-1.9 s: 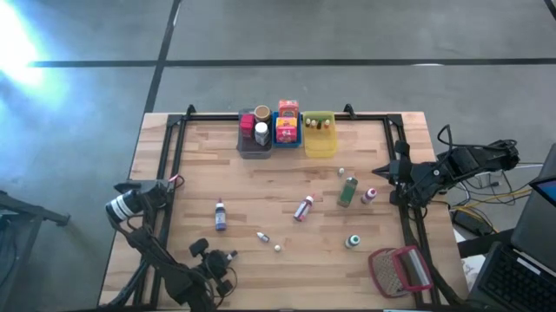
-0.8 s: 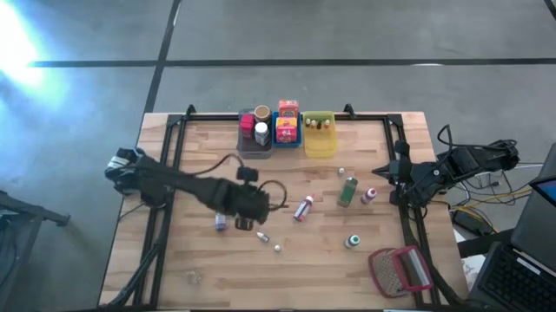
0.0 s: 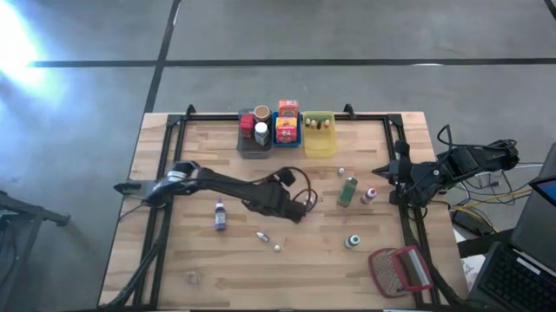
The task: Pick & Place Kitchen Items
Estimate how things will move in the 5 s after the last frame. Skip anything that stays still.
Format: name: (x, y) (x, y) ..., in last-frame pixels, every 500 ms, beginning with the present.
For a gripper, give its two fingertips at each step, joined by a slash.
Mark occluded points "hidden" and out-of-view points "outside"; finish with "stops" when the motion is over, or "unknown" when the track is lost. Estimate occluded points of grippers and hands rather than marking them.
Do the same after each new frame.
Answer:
robot's left gripper: (268, 178)/(266, 179) (267, 181)/(265, 182) (266, 184)/(264, 185) (264, 187)/(262, 189) (262, 191)/(259, 192) (260, 191)/(256, 192) (263, 188)/(256, 191) (258, 187)/(255, 195) (258, 177)/(260, 185) (236, 180)/(238, 184) (239, 194)/(240, 204)

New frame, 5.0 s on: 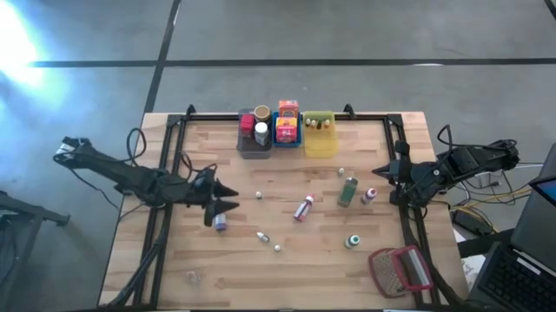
purple squeeze bottle: (221, 216) (221, 216) (221, 216) (221, 216) (221, 216) hidden hidden hidden hidden hidden (281, 196)
robot's left gripper: (239, 194)/(240, 204) (220, 201)/(226, 206) (211, 211)/(220, 215) (211, 216)/(226, 219) (214, 222)/(228, 223) (211, 215)/(225, 217) (214, 209)/(226, 211) (217, 210)/(225, 212) (232, 204)/(239, 207) (274, 200)/(278, 207) (286, 192)/(289, 200)

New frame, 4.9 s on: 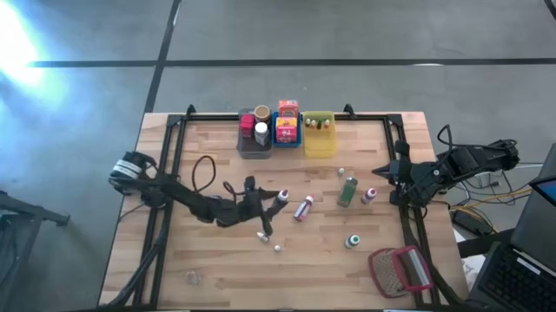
small dark dropper bottle with white cap: hidden hidden (258, 196) (258, 196) (258, 196) (258, 196) (257, 198) (248, 207) (242, 211) stops
purple squeeze bottle: (281, 199) (283, 182) (284, 170) (282, 167) (278, 168) (278, 171) (276, 175) (277, 177) stops
robot's left gripper: (284, 192)/(287, 200) (289, 179)/(293, 186) (286, 158)/(290, 165) (283, 159)/(286, 165) (278, 163)/(282, 170) (278, 167)/(281, 173) (277, 170)/(280, 178) (279, 170)/(282, 179) (281, 171)/(284, 181) (282, 174)/(285, 184) (278, 173)/(279, 183)

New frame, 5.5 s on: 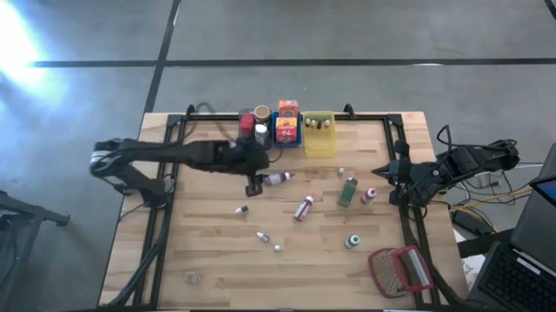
robot's left gripper: (266, 162)/(268, 173) (252, 152)/(255, 165) (245, 147)/(248, 160) stops
robot's right gripper: (372, 172)/(372, 172) (372, 172)/(372, 172) (372, 172)/(372, 172) (371, 169)/(371, 169) (371, 147)/(371, 147) (364, 155)/(364, 155) (359, 166)/(359, 166) (357, 165)/(357, 164) (342, 175)/(346, 167) (343, 177)/(346, 168) (342, 173)/(345, 166)

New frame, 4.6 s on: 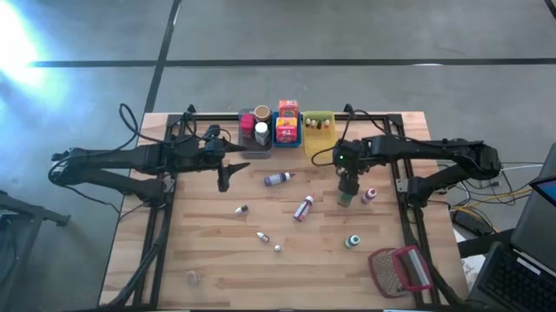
robot's right gripper: (343, 177)/(345, 168) (341, 173)/(344, 166) (340, 173)/(343, 166) (339, 174)/(343, 168) (339, 173)/(342, 168) (340, 173)/(341, 170) (341, 174)/(342, 170) (341, 173)/(342, 171) (339, 167)/(340, 165) (327, 145)/(328, 142) (324, 132)/(325, 130)

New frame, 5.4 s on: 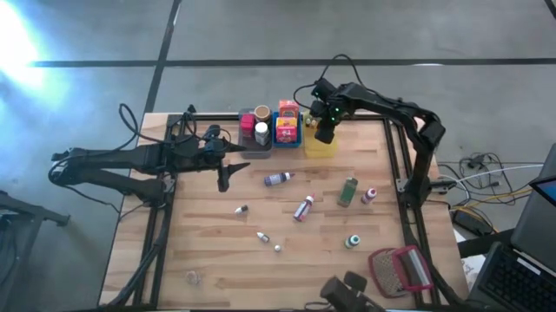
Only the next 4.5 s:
robot's right gripper: (322, 129)/(323, 127) (321, 131)/(322, 129) (323, 127)/(324, 125) (324, 129)/(325, 126) (323, 128)/(324, 124) (323, 123)/(327, 116) (329, 124)/(331, 119) (320, 145)/(321, 140) (306, 188)/(305, 182) (297, 225)/(294, 218)

